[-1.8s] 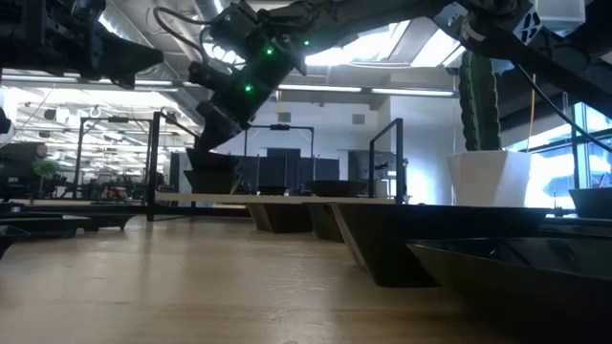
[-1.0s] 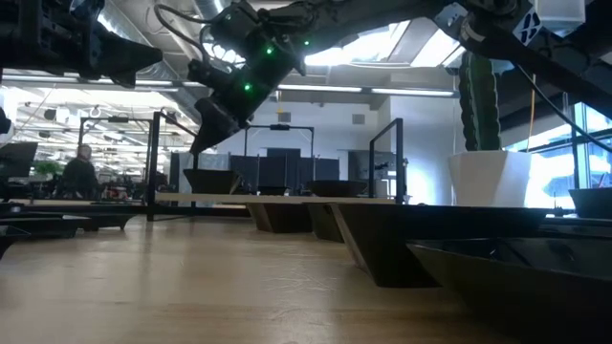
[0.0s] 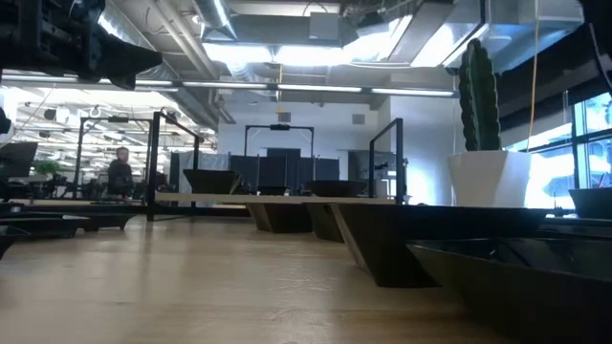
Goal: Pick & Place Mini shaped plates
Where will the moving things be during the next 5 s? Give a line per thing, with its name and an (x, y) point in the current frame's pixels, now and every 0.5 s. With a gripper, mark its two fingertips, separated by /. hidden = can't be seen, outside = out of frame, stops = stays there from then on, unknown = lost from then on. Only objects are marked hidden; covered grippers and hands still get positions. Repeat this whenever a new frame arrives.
robot's left gripper: (162, 60)/(162, 60) (161, 65)/(161, 65) (161, 65)/(161, 65) (162, 65)/(162, 65) (165, 68)/(165, 68) (165, 68)/(165, 67) (163, 4)/(163, 4) (167, 70)/(167, 70) (152, 117)/(143, 114) (129, 152)/(123, 148) (117, 181)/(118, 184)
robot's right gripper: outside outside outside outside outside (480, 30)/(480, 31) (480, 47)/(480, 47) (480, 49)/(479, 49) (482, 58)/(481, 58) stops

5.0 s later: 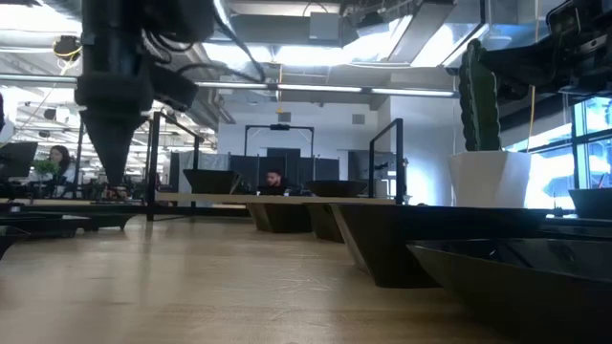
mini black square plate: (105, 222) (105, 222) (105, 222) (105, 222) (105, 221) (114, 204) (121, 174) (106, 161) (145, 132) (249, 26) (289, 39)
robot's left gripper: (117, 181)/(118, 184) (115, 201)/(118, 206) (122, 210)/(130, 214) (110, 226)/(116, 233) (111, 229)/(112, 229) (133, 203)/(133, 204) (127, 169)/(127, 169) (105, 163)/(105, 164) (139, 145)/(138, 145) outside (292, 39)/(292, 39)

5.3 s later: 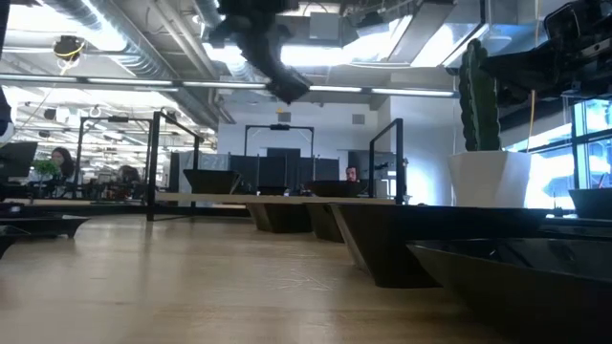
mini black square plate: (287, 87) (307, 110) (301, 136) (296, 163) (292, 167) (289, 166) (274, 169) (269, 174) (263, 183) stops
mini black plate: (272, 191) (272, 191) (272, 191) (272, 191) (266, 191) (260, 190) (254, 190) stops
robot's left gripper: (284, 85)/(284, 85) (303, 111)/(303, 111) (294, 141)/(294, 141) (288, 161)/(288, 161) (291, 182)/(291, 182) (288, 168)/(288, 168) (271, 169)/(271, 169) (266, 173)/(265, 173) stops
robot's right gripper: (483, 62)/(482, 62) (484, 48)/(483, 49) (484, 49)/(483, 50) (484, 49)/(483, 49) (483, 51)/(483, 51) stops

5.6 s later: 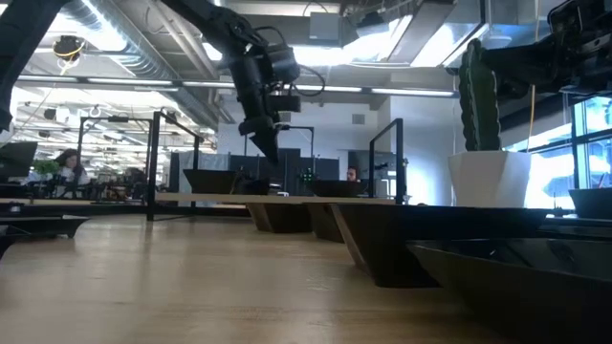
robot's left gripper: (277, 164)/(277, 165) (279, 166)/(279, 166) (272, 182)/(272, 182) (268, 178)/(268, 178) (263, 157)/(263, 157) (247, 168)/(247, 168) (245, 183)/(245, 183) (249, 176)/(250, 176) (246, 188)/(246, 188) (253, 188)/(253, 188) (242, 190)/(242, 190)

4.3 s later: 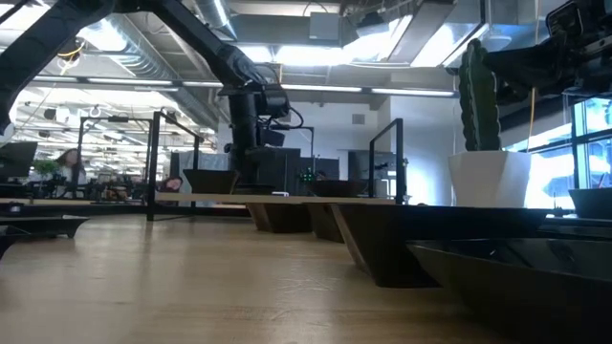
mini black square plate: (255, 188) (256, 188) (259, 188) (268, 188) stops
mini black plate: (255, 190) (256, 190) (259, 190) (268, 191) stops
robot's left gripper: (251, 189)/(252, 189) (251, 182)/(251, 182) (250, 191)/(250, 191) (261, 191)/(261, 191) (257, 189)/(257, 189) (260, 193)/(261, 193) (263, 176)/(263, 176) outside outside outside outside

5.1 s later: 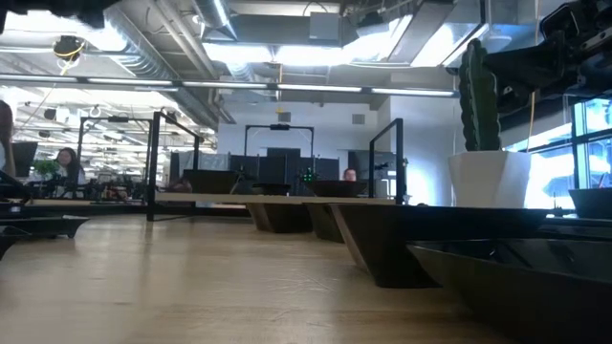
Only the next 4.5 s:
black round bowl: hidden hidden hidden hidden hidden hidden hidden hidden (397, 214) (397, 174)
black angular bowl: (346, 223) (346, 223) (346, 223) (346, 223) (346, 223) (346, 223) (346, 223) (342, 223) (331, 223) (331, 223)
robot's right gripper: (485, 59)/(485, 60) (481, 41)/(481, 42) (425, 68)/(424, 68) (424, 121)/(420, 123) (428, 139)/(415, 145) (430, 187)/(414, 191) (436, 207)/(419, 207) (434, 247)/(418, 241) (429, 237)/(428, 236) (433, 198)/(432, 198)

